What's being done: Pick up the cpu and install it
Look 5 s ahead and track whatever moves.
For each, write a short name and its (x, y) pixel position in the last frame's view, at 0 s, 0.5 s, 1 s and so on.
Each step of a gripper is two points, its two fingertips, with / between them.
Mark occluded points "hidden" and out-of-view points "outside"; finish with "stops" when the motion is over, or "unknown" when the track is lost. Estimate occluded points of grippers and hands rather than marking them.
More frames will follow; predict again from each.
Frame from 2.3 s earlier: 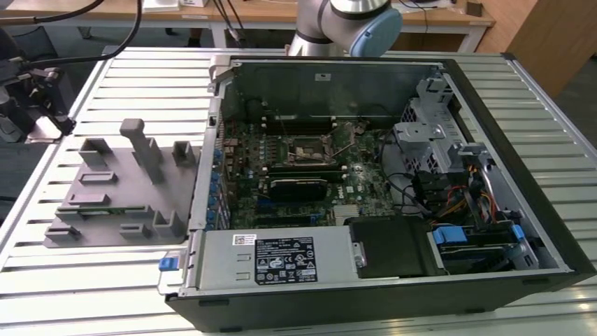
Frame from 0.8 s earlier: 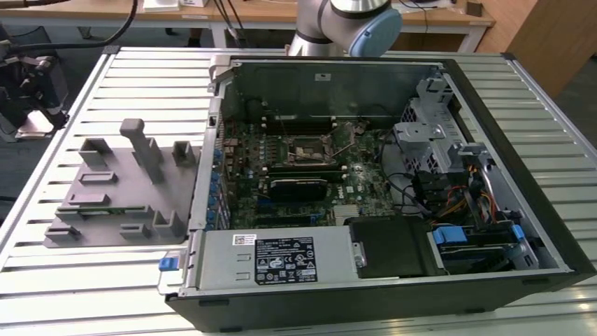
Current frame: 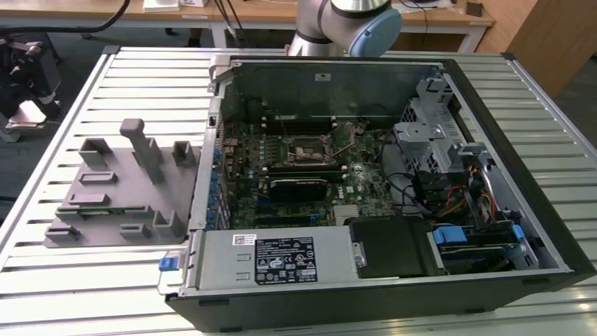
silver square CPU: (26, 115) (21, 108) (18, 102) (16, 99) (14, 96) (12, 93) (10, 90) (14, 89) (18, 89) stops
gripper: (57, 121)/(24, 121) (52, 115)/(18, 115) (48, 109)/(13, 108) (44, 103)/(8, 102) (40, 97)/(4, 97) (39, 97)/(3, 96) (42, 97)/(6, 96) (47, 97)/(11, 96) (50, 97)/(14, 96) stops

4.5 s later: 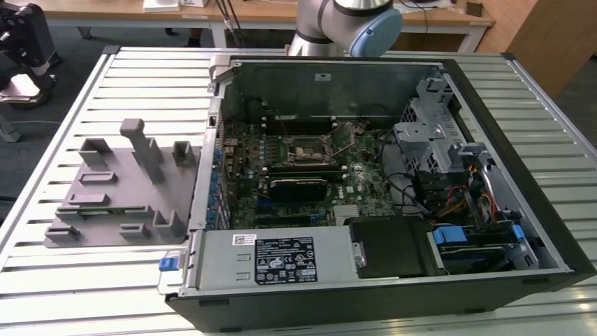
silver square CPU: (20, 89) (22, 89) (24, 89) (25, 89) (27, 89) (29, 89) (31, 89) (32, 89) (34, 89) stops
gripper: (52, 97)/(16, 96) (54, 97)/(18, 96) (56, 97)/(20, 96) (57, 97)/(22, 96) (59, 97)/(23, 96) (60, 97)/(25, 96) (62, 96)/(26, 96) (64, 96)/(28, 96) (66, 96)/(30, 96) stops

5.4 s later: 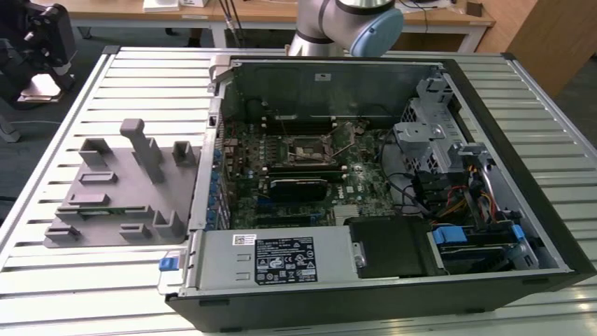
silver square CPU: (41, 89) (43, 89) (44, 89) (46, 89) (49, 89) (52, 88) (55, 88) (59, 88) (63, 88) (67, 88) (72, 88)
gripper: (72, 96)/(36, 96) (73, 96)/(38, 96) (74, 96)/(39, 96) (76, 96)/(41, 96) (78, 96)/(42, 96) (82, 96)/(46, 96) (85, 96)/(50, 96) (89, 96)/(53, 95) (92, 96)/(57, 95) (96, 96)/(60, 95) (101, 96)/(66, 95)

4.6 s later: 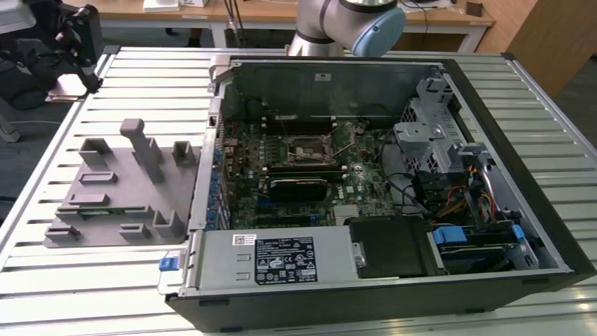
silver square CPU: (68, 88) (73, 88) (80, 88) (86, 88) (92, 88) (97, 88) (101, 87) (105, 87) (109, 87) (114, 87) (118, 87)
gripper: (96, 96)/(61, 95) (102, 96)/(67, 95) (108, 96)/(73, 95) (113, 96)/(78, 95) (118, 96)/(83, 95) (123, 96)/(88, 95) (127, 96)/(92, 95) (131, 96)/(96, 95) (135, 96)/(100, 95) (139, 96)/(104, 95) (143, 96)/(108, 95)

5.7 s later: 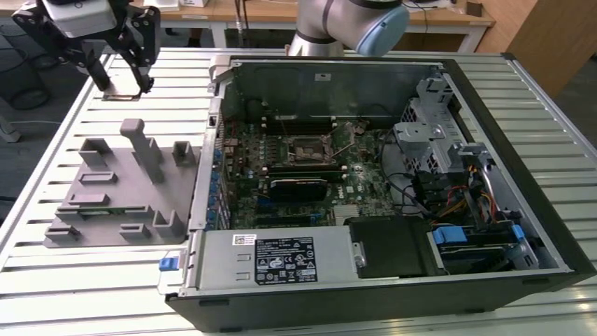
silver square CPU: (123, 87) (127, 87) (132, 87) (136, 87) (141, 87) (145, 87) (149, 87) (153, 87) (157, 87) (162, 87) (166, 87)
gripper: (148, 96)/(114, 95) (152, 96)/(118, 95) (156, 96)/(122, 95) (160, 96)/(126, 95) (164, 96)/(130, 95) (168, 96)/(134, 95) (172, 95)/(138, 95) (176, 95)/(142, 95) (181, 95)/(147, 95) (185, 95)/(151, 95) (189, 95)/(156, 95)

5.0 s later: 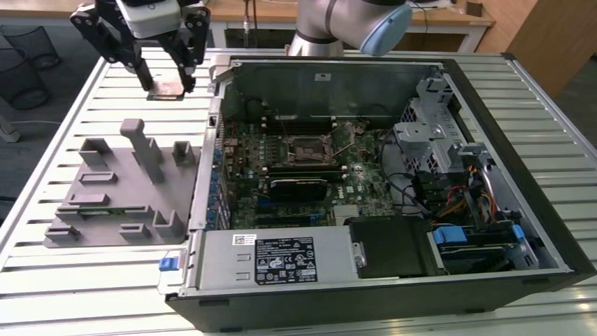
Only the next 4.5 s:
silver square CPU: (166, 87) (170, 87) (175, 87) (180, 87) (186, 87) (192, 87) (198, 87) (204, 87) (210, 87) (215, 87)
gripper: (189, 95)/(156, 95) (193, 95)/(160, 95) (198, 95)/(164, 95) (203, 95)/(169, 95) (208, 95)/(175, 95) (214, 95)/(180, 95) (220, 95)/(186, 95) (225, 95)/(192, 95) (230, 95)/(197, 94) (236, 95)/(203, 94)

